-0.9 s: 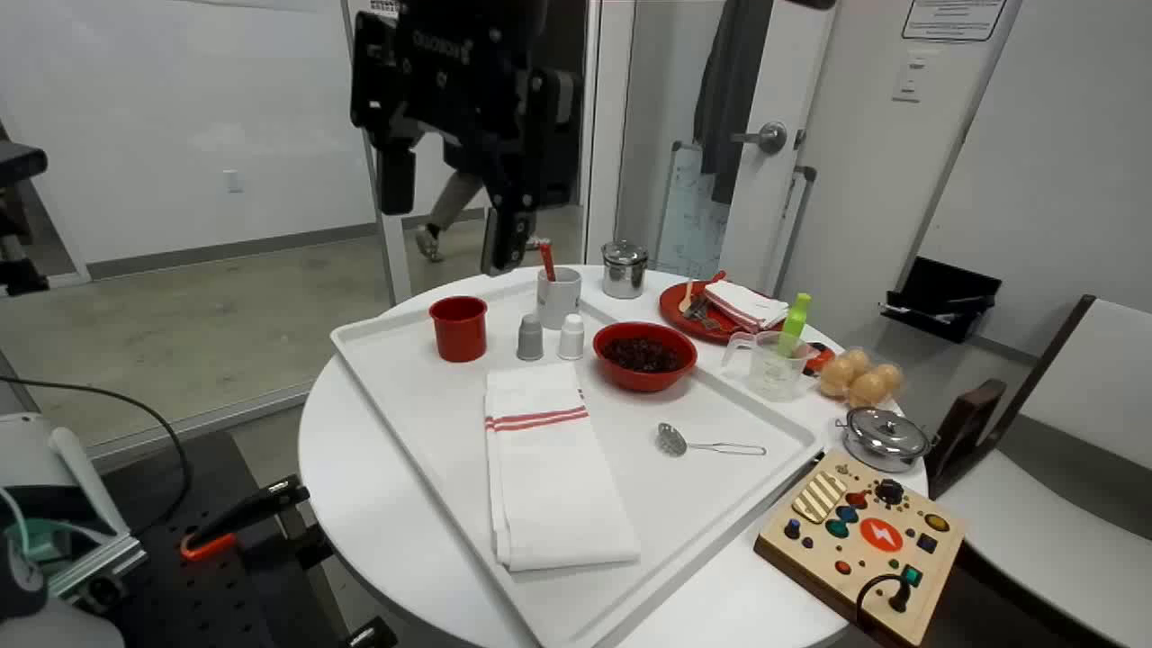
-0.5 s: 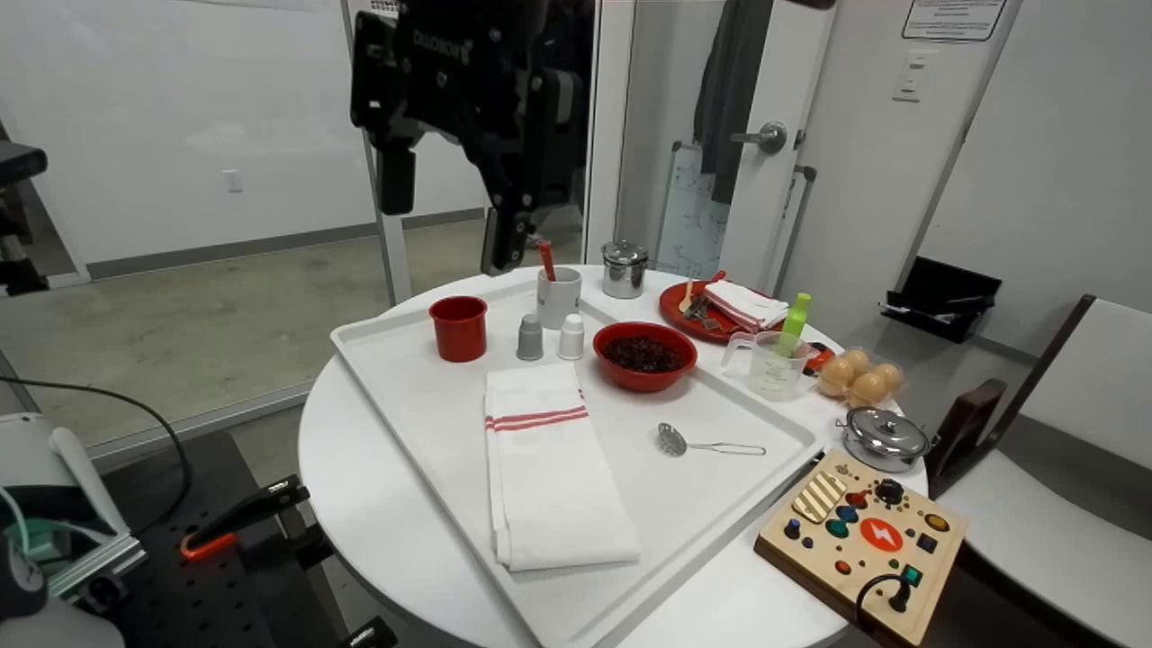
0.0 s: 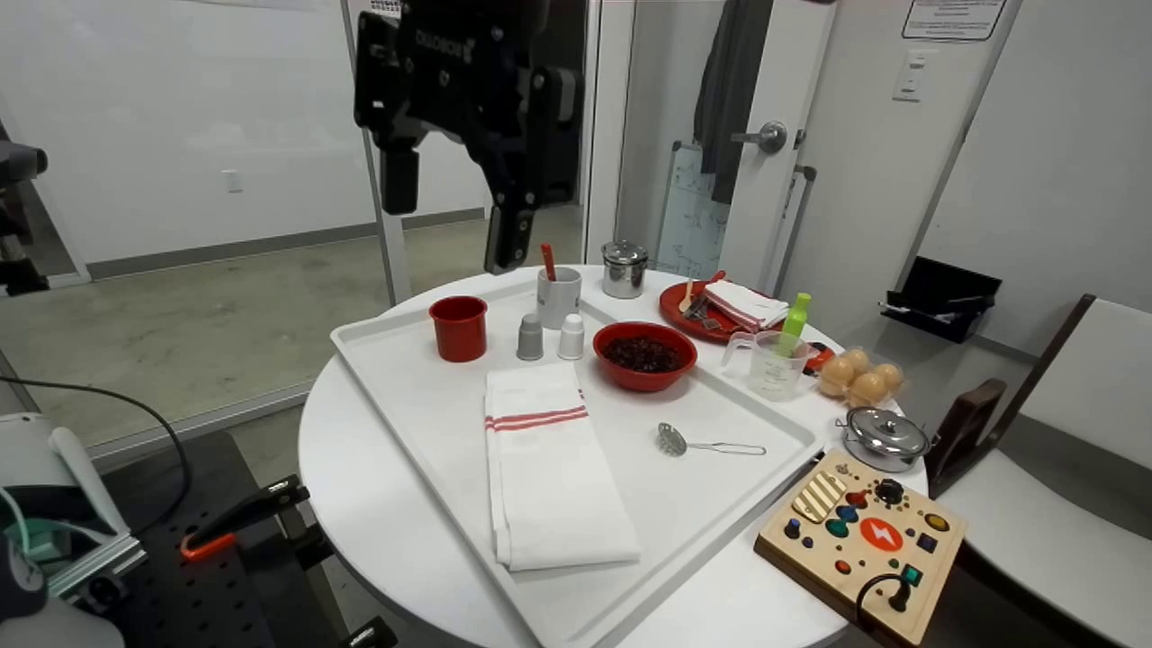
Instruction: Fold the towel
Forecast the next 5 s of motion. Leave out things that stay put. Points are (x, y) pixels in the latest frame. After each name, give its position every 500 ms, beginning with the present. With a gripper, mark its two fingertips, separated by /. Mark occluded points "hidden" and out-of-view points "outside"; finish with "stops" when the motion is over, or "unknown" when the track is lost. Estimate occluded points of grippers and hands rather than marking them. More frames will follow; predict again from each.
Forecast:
white towel with red stripes: (554, 470) (554, 470) (554, 470) (554, 470) (554, 470) (554, 470) (554, 470) (558, 457) (562, 444) (567, 427) (564, 411)
gripper: (499, 272)/(405, 219) (554, 298)/(474, 259) (628, 386)/(561, 344) (622, 452)/(585, 396) (623, 452)/(596, 397) (595, 528)/(581, 465) (565, 572)/(548, 517) (552, 555)/(548, 544) (563, 513)/(561, 506) (594, 403)/(591, 397) (571, 359)/(569, 355)

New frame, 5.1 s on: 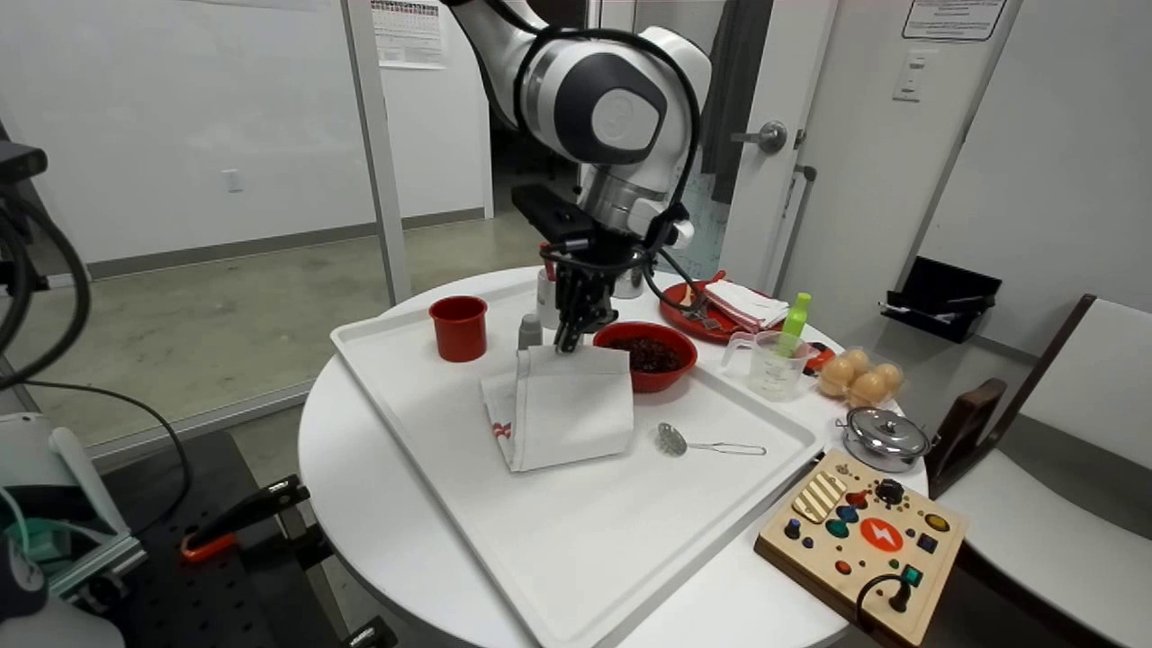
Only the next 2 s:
gripper: (563, 355)/(561, 352) (544, 345)/(542, 342) (505, 348)/(498, 342) (515, 349)/(491, 329) (612, 338)/(576, 313)

